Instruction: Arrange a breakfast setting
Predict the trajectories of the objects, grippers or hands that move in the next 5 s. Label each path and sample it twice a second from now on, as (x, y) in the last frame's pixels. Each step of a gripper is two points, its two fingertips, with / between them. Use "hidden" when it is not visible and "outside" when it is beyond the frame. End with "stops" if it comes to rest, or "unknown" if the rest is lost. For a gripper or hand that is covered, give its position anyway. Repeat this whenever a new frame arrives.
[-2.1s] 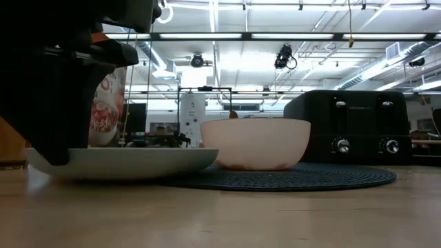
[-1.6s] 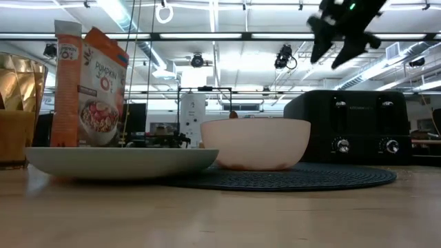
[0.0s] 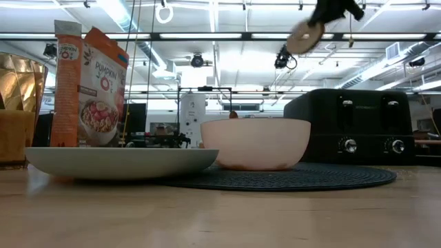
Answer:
bagel half: (305, 37) hidden hidden hidden hidden (164, 97) (149, 118) (135, 135) (132, 139) (129, 150) (129, 149)
left gripper: outside outside outside outside outside (161, 87)/(153, 90) (147, 112)/(140, 110) (133, 133)/(129, 128) (120, 138)/(121, 130) (106, 112)/(113, 104) (144, 34)/(148, 29)
right gripper: (309, 25)/(316, 26) outside outside outside outside outside outside outside outside outside (274, 9)/(278, 8)

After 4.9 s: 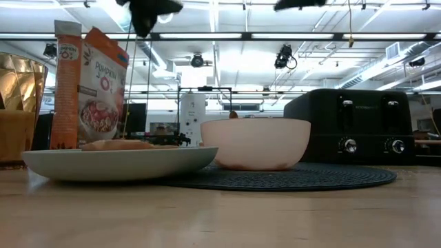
left gripper: (143, 37)/(146, 32) (151, 22)/(154, 18) (152, 20)/(155, 16) (152, 21)/(155, 17) (152, 22)/(155, 18) (152, 22)/(155, 18) (151, 23)/(155, 19) (151, 24)/(154, 20) (150, 24)/(153, 20) (151, 24)/(154, 20) outside

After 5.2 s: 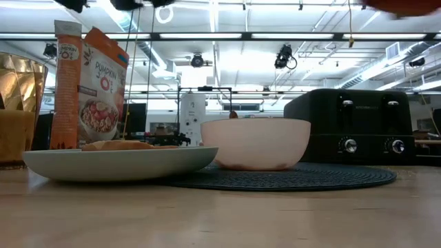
red apple: (405, 0) (309, 0) (301, 1) (300, 2) (296, 2) (285, 2) hidden hidden hidden hidden hidden

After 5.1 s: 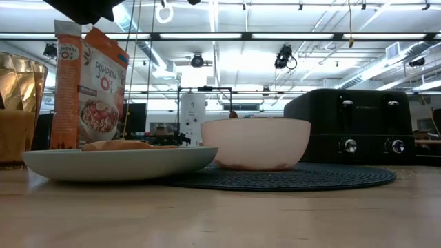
red apple: hidden hidden (248, 14) (250, 7) (250, 2) hidden hidden hidden hidden hidden (258, 1)
left gripper: outside outside (256, 8)/(247, 21) (255, 2)/(247, 20) (255, 0)/(247, 15) outside outside outside outside outside (267, 0)/(254, 15)

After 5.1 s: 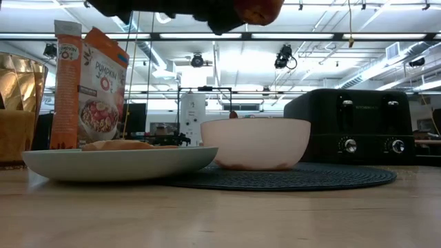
red apple: (258, 1) (260, 10) (259, 10) (234, 44) (208, 77) (201, 107) (202, 126) (199, 137) (194, 140) stops
left gripper: (267, 0)/(254, 15) (273, 0)/(259, 19) (271, 0)/(258, 18) (250, 36)/(237, 48) (229, 71)/(216, 78) (223, 102)/(211, 105) (223, 124)/(211, 124) (220, 138)/(207, 137) (216, 141)/(204, 139) stops

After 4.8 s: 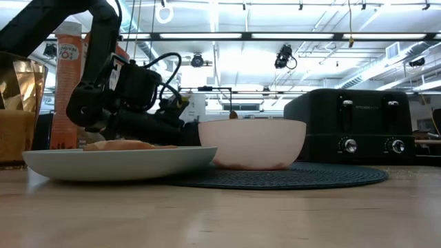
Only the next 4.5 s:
left gripper: (218, 143)/(201, 141) (222, 135)/(205, 134) (221, 114)/(205, 115) (208, 57)/(194, 68) outside outside outside outside outside outside
right gripper: outside outside outside outside outside outside (230, 118)/(239, 118) (227, 118)/(235, 118) (225, 117)/(231, 118) (224, 117)/(229, 118)

